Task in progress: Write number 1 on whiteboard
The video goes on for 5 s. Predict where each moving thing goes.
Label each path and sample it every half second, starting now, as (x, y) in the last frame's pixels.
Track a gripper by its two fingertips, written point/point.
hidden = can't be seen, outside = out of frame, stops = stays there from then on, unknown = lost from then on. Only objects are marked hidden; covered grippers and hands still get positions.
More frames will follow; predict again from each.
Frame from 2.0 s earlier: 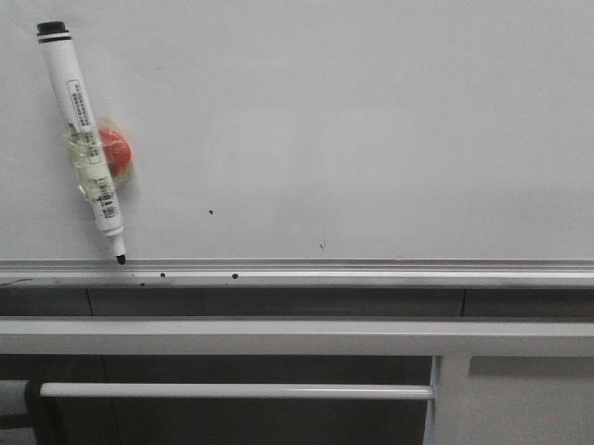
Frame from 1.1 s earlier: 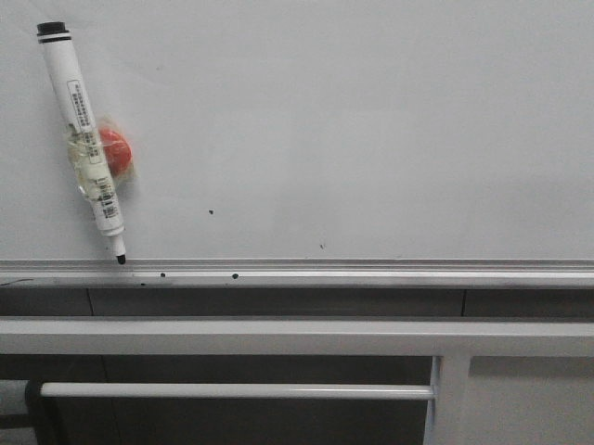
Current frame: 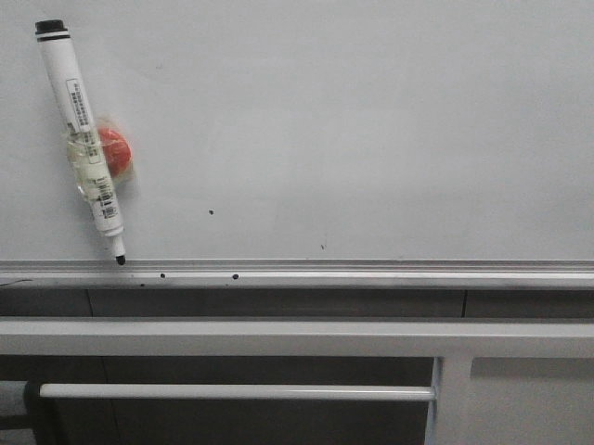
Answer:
white marker with taped red magnet: (88, 141) (88, 141) (88, 141) (88, 141) (88, 141) (88, 141) (88, 141) (88, 141) (88, 141) (119, 145) (228, 158)
left gripper: outside outside outside outside outside outside (122, 282)/(89, 278) (145, 234)/(102, 232) (141, 204)/(107, 204) (177, 220)/(155, 215) (275, 261)/(249, 243)

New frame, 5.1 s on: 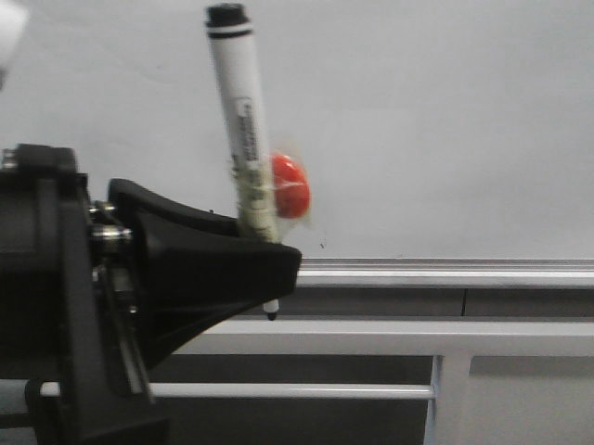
white marker with taped red magnet: (253, 161) (336, 190) (368, 183) (383, 163) (394, 156) (463, 117) (575, 46) (589, 52) hidden hidden hidden
left gripper: (297, 270)/(269, 248) (302, 283)/(289, 244) (311, 274)/(304, 229) (333, 247)/(324, 198) (342, 240)/(334, 188) (288, 180)/(279, 134) (202, 71)/(190, 37) (56, 42)/(42, 24) (53, 33)/(38, 20) (56, 7)/(41, 1) (51, 5)/(37, 0)
right gripper: outside (592, 104)/(583, 30) (474, 178)/(487, 81) (405, 174)/(429, 88) (408, 161)/(420, 104) outside outside outside outside outside outside

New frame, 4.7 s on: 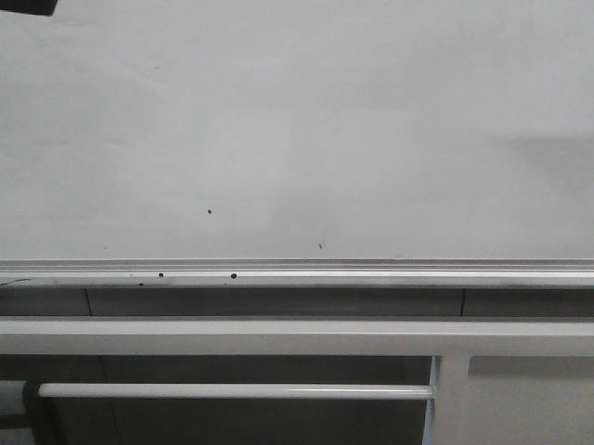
white marker with taped red magnet: hidden hidden (589, 19) (589, 22) (587, 115) (529, 183) (552, 297) (573, 391) (564, 375) (486, 255) (408, 135)
left gripper: (55, 5)/(41, 0) (48, 6)/(34, 0) (41, 7)/(28, 0) (40, 7)/(28, 0) (40, 7)/(28, 0) (40, 7)/(28, 0) (40, 7)/(28, 0) (42, 6)/(30, 0) (70, 14)/(53, 4) (162, 81)/(130, 23) (254, 148)/(208, 43)
right gripper: outside outside outside outside outside (539, 174)/(561, 145) outside outside outside outside (420, 109)/(432, 83)

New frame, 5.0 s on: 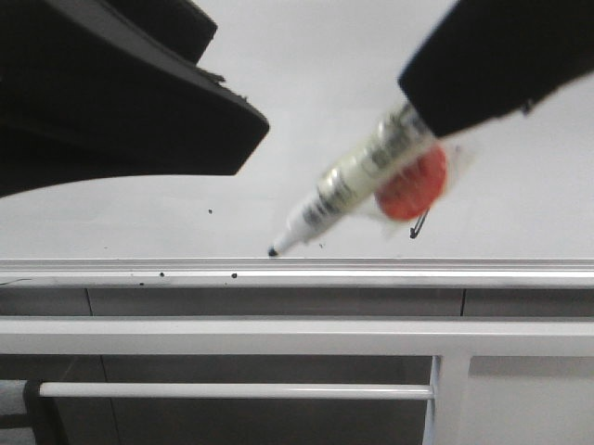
white marker with taped red magnet: (408, 135) (368, 97) (328, 60) (300, 31) (289, 23) (243, 30) (167, 65) (71, 83) (82, 144) (98, 174) (101, 154)
left gripper: (254, 148)/(208, 43) (256, 163)/(211, 59) (259, 179)/(214, 75) (256, 179)/(214, 88) (241, 159)/(205, 97) (212, 169)/(177, 119) (168, 196)/(135, 162) (97, 204)/(61, 181) (139, 271)/(108, 240) (177, 295)/(135, 265) (196, 240)/(121, 225)
right gripper: (420, 109)/(432, 83) (405, 71)/(399, 53) (391, 32)/(365, 22) (382, 7)/(343, 2) outside outside outside outside outside outside outside

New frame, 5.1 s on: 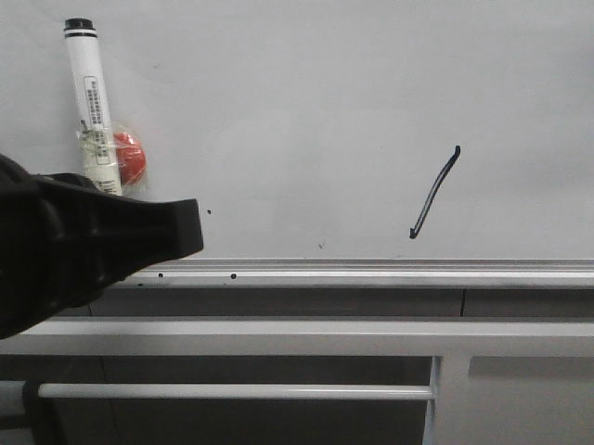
white marker with taped red magnet: (100, 148) (122, 146) (127, 153) (132, 160) (134, 163) stops
left gripper: (200, 225)/(116, 215) (234, 208)/(148, 218) (235, 199)/(162, 223) (235, 191)/(176, 228) (223, 179)/(182, 221) (203, 167)/(182, 206) outside outside outside outside outside

